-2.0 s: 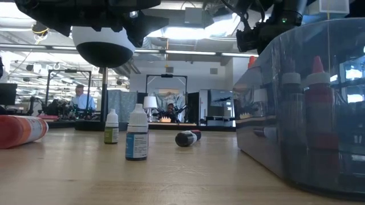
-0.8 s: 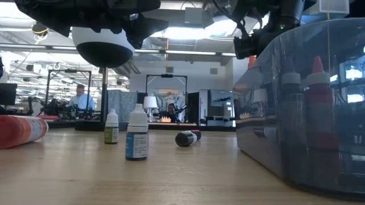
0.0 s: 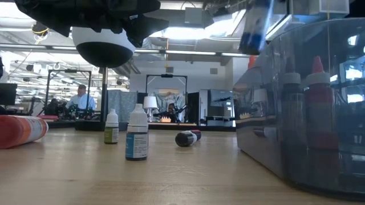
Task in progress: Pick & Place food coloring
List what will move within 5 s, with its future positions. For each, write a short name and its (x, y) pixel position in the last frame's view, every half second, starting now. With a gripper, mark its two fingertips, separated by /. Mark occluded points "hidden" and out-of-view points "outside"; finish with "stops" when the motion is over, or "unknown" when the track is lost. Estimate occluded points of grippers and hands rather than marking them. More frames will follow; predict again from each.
blue food coloring squeeze bottle: (258, 14) (291, 81) (279, 94) (275, 97) (271, 99) (268, 100) (264, 100) stops
robot's left gripper: (169, 23)/(161, 6) (169, 23)/(161, 6) (169, 24)/(161, 7) (169, 24)/(161, 7) (169, 24)/(161, 7) (169, 24)/(161, 7) (169, 24)/(161, 7) (169, 24)/(161, 7) (169, 23)/(160, 6) (168, 24)/(160, 4) (160, 51)/(156, 36)
robot's right gripper: outside (298, 19)/(289, 30) (273, 45)/(268, 53) (272, 57)/(266, 63) (269, 59)/(263, 65) (266, 70)/(260, 74) (265, 73)/(259, 75) (272, 64)/(261, 69) (264, 27)/(256, 28) outside (335, 13)/(325, 24)

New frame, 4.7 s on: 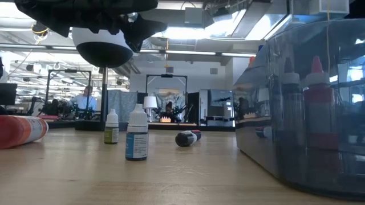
small dark dropper bottle with red label: (190, 136) (190, 136) (190, 136) (190, 136) (192, 132) (193, 128) (196, 99) (186, 60) (159, 66) (135, 77) (121, 106)
robot's left gripper: (167, 26)/(157, 6) (162, 50)/(163, 40) (185, 88)/(189, 85) (188, 122)/(192, 123) (188, 137)/(191, 139) (189, 137)/(191, 138) (195, 99)/(196, 99) (195, 49)/(196, 48) (181, 39)/(181, 38) (122, 76)/(121, 76) (115, 105)/(114, 105)
robot's right gripper: outside (323, 26)/(317, 36) (323, 37)/(316, 45) (323, 37)/(316, 45) (323, 37)/(316, 45) (323, 37)/(316, 45) (323, 37)/(316, 45) (323, 37)/(316, 45) (321, 35)/(314, 43) (316, 37)/(311, 44) (316, 53)/(311, 55)

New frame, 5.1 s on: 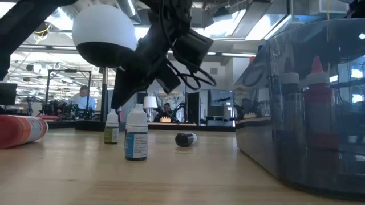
small dark dropper bottle with red label: (119, 112) (122, 117) (126, 122) (128, 125) stops
robot's left gripper: (114, 108)/(113, 108) (117, 118)/(116, 117) (124, 121)/(123, 121) (125, 122)/(124, 122) (125, 122)/(124, 122) (130, 110)/(128, 108) (160, 64)/(159, 60) (145, 86)/(144, 83) (135, 97)/(133, 95) (137, 102)/(136, 100) (133, 117)/(131, 118)
robot's right gripper: (316, 55)/(311, 57) (317, 56)/(312, 58) (317, 57)/(312, 58) (318, 57)/(312, 58) (318, 57)/(312, 58) (319, 58)/(313, 59) (326, 61)/(318, 63) stops

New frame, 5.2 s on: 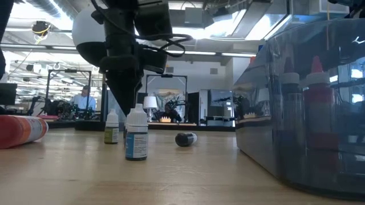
small dark dropper bottle with red label: (128, 126) (129, 126) (129, 126) hidden hidden hidden (210, 59) (193, 56) (208, 73) (224, 90) (239, 106)
robot's left gripper: (133, 117)/(132, 118) (131, 127)/(129, 128) (132, 125)/(131, 126) (162, 81)/(161, 79) outside outside (204, 67)/(200, 59) (191, 67)/(186, 61) (202, 50)/(202, 47) (227, 80)/(227, 79) (238, 108)/(239, 108)
robot's right gripper: (325, 58)/(317, 62) (325, 58)/(317, 62) (325, 58)/(317, 62) (325, 58)/(317, 62) (325, 58)/(317, 62) (325, 58)/(317, 62) (325, 58)/(317, 62) (325, 58)/(317, 62) (335, 64)/(324, 67) (336, 65)/(324, 67) (338, 65)/(325, 68)

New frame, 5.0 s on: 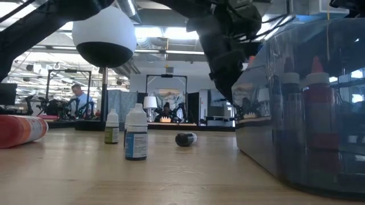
robot's left gripper: (238, 108)/(239, 108) (238, 120)/(239, 120) (239, 124)/(240, 125) (241, 125)/(241, 125) (239, 124)/(239, 125) (217, 84)/(217, 81) (204, 51)/(204, 44) (167, 23)/(163, 16) (156, 41)/(152, 36) (154, 46)/(150, 40) (154, 46)/(151, 37)
robot's right gripper: (338, 65)/(325, 68) (337, 64)/(324, 67) (335, 64)/(324, 67) (336, 64)/(324, 67) (335, 64)/(324, 67) (336, 65)/(324, 67) (339, 63)/(326, 68) (276, 18)/(276, 34) (235, 48)/(242, 61) (252, 84)/(250, 86) (257, 98)/(244, 95)

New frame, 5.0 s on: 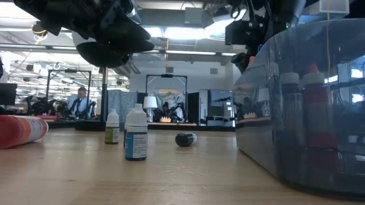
robot's left gripper: (154, 46)/(151, 37) (155, 44)/(152, 34) (155, 44)/(152, 35) (154, 46)/(151, 37) (154, 46)/(151, 37) (153, 49)/(150, 40) (152, 50)/(149, 42) (153, 53)/(151, 45) (152, 54)/(150, 46) (152, 57)/(150, 50) (152, 57)/(150, 50)
robot's right gripper: (257, 98)/(244, 95) (254, 98)/(240, 95) (258, 86)/(242, 84) (262, 91)/(240, 84) (258, 92)/(233, 86) (257, 111)/(232, 105) (254, 116)/(235, 113) (251, 116)/(236, 113) (252, 122)/(238, 120) (248, 122)/(242, 120) (248, 117)/(243, 116)

